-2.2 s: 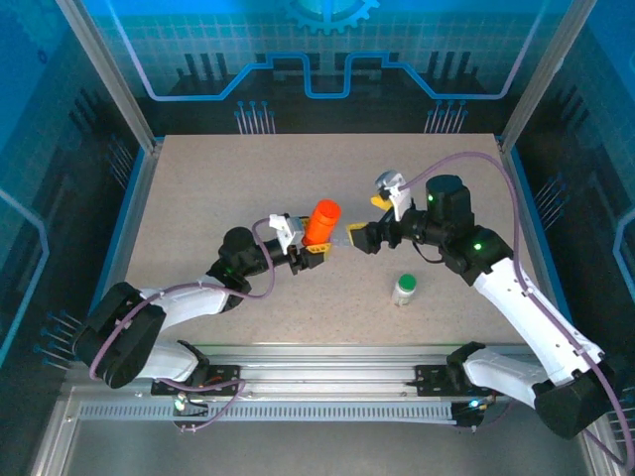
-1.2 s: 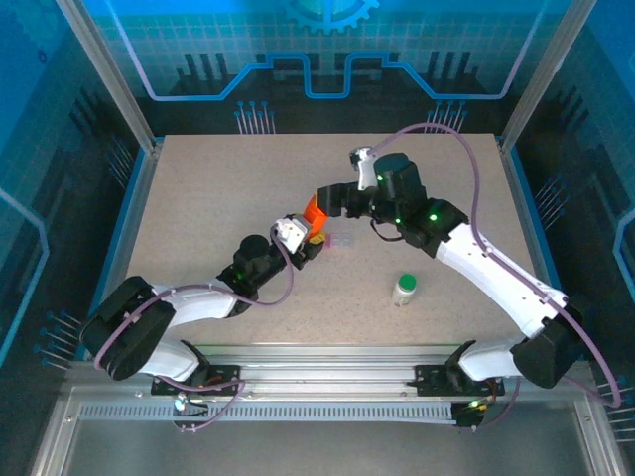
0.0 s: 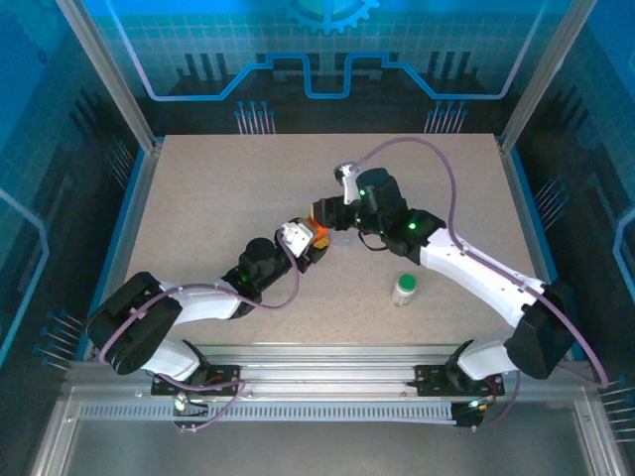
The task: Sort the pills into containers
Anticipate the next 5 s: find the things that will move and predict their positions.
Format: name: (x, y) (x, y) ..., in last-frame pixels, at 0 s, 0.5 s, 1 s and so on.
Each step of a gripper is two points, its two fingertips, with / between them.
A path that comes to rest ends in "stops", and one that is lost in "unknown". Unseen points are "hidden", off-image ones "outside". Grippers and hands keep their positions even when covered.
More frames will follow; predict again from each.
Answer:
orange pill bottle: (316, 228) (328, 237) (330, 245) (330, 246) (332, 242) (313, 234) (299, 237) (296, 237) (300, 239) stops
orange bottle cap: (324, 213) (340, 220) (346, 227) (347, 227) (358, 203) (374, 214) (379, 228) (379, 231) stops
robot's left gripper: (311, 223)/(325, 237) (328, 235)/(337, 253) (331, 245)/(337, 264) (331, 245)/(337, 264) (331, 243)/(338, 262) (307, 236)/(319, 249) (286, 254)/(300, 264) (281, 244)/(294, 257) (284, 246)/(294, 259) (283, 249)/(291, 264) (282, 243)/(290, 258)
robot's right gripper: (315, 207)/(329, 203) (329, 228)/(337, 214) (337, 238)/(341, 223) (339, 237)/(344, 221) (345, 207)/(354, 195) (367, 212)/(381, 204) (369, 232)/(382, 224) stops

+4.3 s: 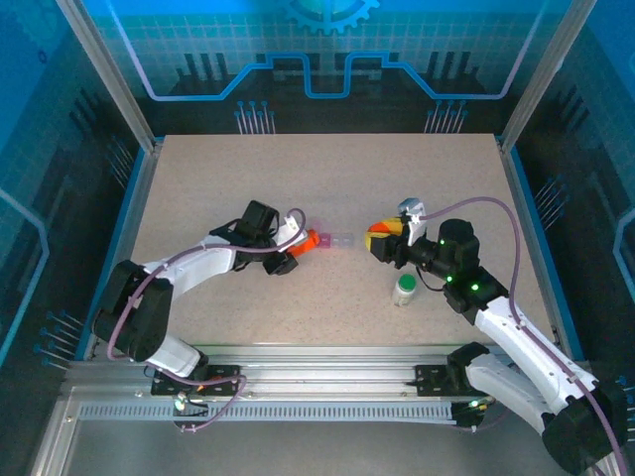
orange pill bottle: (302, 242) (301, 238) (301, 235) (302, 237) (306, 236) (309, 234) (309, 232) (307, 230) (303, 223) (304, 223) (307, 226)
orange bottle cap: (379, 232) (379, 233) (378, 233) (377, 234) (376, 235) (375, 235) (374, 236) (372, 237) (371, 238) stops
robot's left gripper: (284, 248)/(293, 262) (285, 245)/(292, 259) (282, 239)/(289, 254) (281, 239)/(287, 254) (285, 239)/(289, 255) (283, 230)/(286, 246) (283, 226)/(286, 243) (281, 225)/(284, 241) (278, 219)/(281, 235) (282, 217)/(285, 234) (283, 222)/(287, 239)
robot's right gripper: (368, 233)/(380, 224) (368, 234)/(379, 225) (367, 235)/(379, 226) (367, 236)/(378, 226) (366, 236)/(377, 227) (366, 237)/(376, 227) (364, 238)/(375, 228) (362, 239)/(373, 230) (361, 241)/(371, 231) stops

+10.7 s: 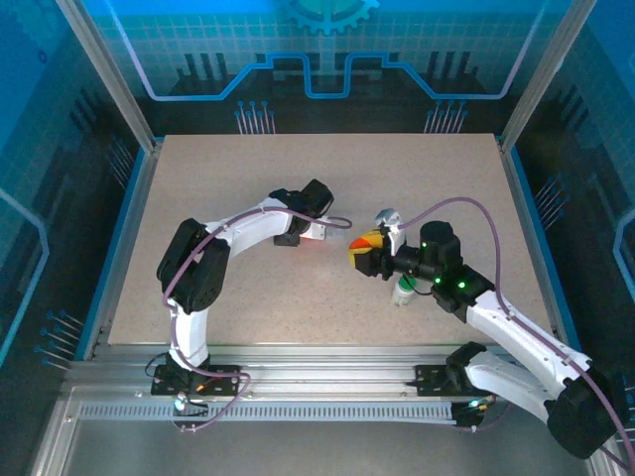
orange pill bottle: (311, 231) (311, 232) (311, 233) (308, 231) (305, 228) (301, 228) (296, 225) (292, 219) (303, 224) (318, 229) (324, 235)
orange bottle cap: (361, 246) (361, 246) (361, 246) (361, 247) (359, 248) (357, 249) (357, 241) (361, 218) (353, 201) (341, 203) (343, 215)
robot's left gripper: (283, 221)/(282, 238) (283, 218)/(279, 235) (285, 217)/(280, 233) (284, 218)/(281, 236) (276, 220)/(277, 237) (275, 222)/(280, 239) (273, 227)/(283, 242) (283, 219)/(298, 233) (307, 225)/(317, 244) (325, 228)/(332, 247) (331, 238)/(337, 257)
robot's right gripper: (350, 251)/(360, 240) (350, 251)/(360, 240) (350, 251)/(360, 240) (350, 251)/(360, 240) (349, 252)/(358, 241) (347, 254)/(356, 243) (345, 253)/(354, 242) (349, 226)/(358, 213) (343, 203)/(352, 189) (331, 205)/(337, 190) (335, 227)/(340, 210)

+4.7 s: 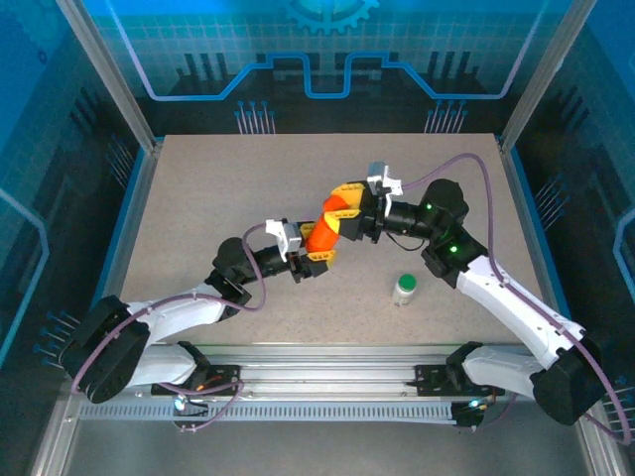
orange pill bottle: (323, 233) (324, 236) (324, 237) (324, 237) (327, 237) (327, 240) (329, 246) (329, 250) (325, 238) (327, 232) (330, 229)
orange bottle cap: (336, 207) (348, 220) (356, 223) (361, 225) (361, 219) (353, 220) (350, 229) (349, 235) (343, 220) stops
robot's left gripper: (329, 233)/(335, 251) (330, 237)/(336, 256) (328, 239)/(333, 259) (328, 236)/(332, 258) (331, 237)/(336, 257) (333, 238)/(337, 258) (336, 245)/(339, 266) (337, 250)/(337, 271) (333, 241)/(335, 261) (328, 219)/(338, 237) (330, 220)/(341, 237)
robot's right gripper: (328, 214)/(331, 197) (339, 228)/(345, 210) (350, 229)/(358, 211) (348, 232)/(356, 216) (357, 228)/(366, 210) (341, 222)/(348, 204) (341, 242)/(343, 221) (339, 249)/(339, 228) (335, 236)/(338, 217) (333, 204)/(349, 201) (341, 204)/(358, 206)

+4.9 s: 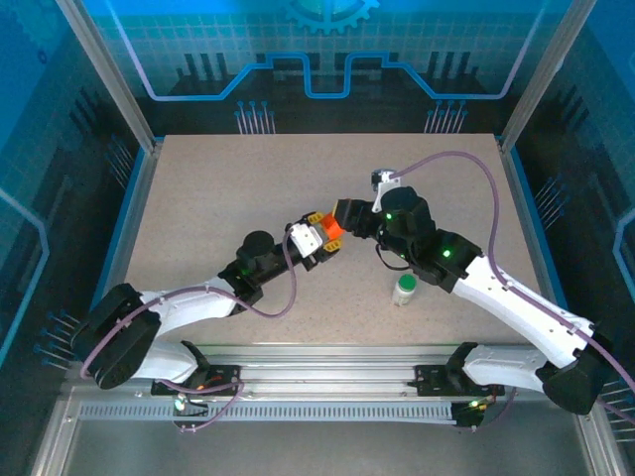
orange pill bottle: (329, 229) (333, 230) (335, 231) (332, 232) (328, 233) (330, 240) (330, 242) (330, 242) (329, 235) (331, 235) (336, 241)
robot's left gripper: (329, 220)/(340, 237) (333, 220)/(344, 237) (335, 221)/(346, 238) (336, 225)/(346, 242) (334, 232)/(338, 252) (336, 240)/(338, 260) (337, 244)/(338, 264) (338, 243)/(339, 263) (333, 235)/(338, 253) (328, 228)/(339, 245) (333, 236)/(343, 254)
robot's right gripper: (340, 204)/(356, 205) (340, 204)/(363, 207) (338, 205)/(369, 207) (346, 190)/(379, 186) (349, 224)/(360, 197) (340, 243)/(339, 214) (341, 243)/(340, 215) (342, 242)/(340, 221) (330, 229)/(336, 216) (336, 215)/(349, 212) (339, 210)/(362, 211)

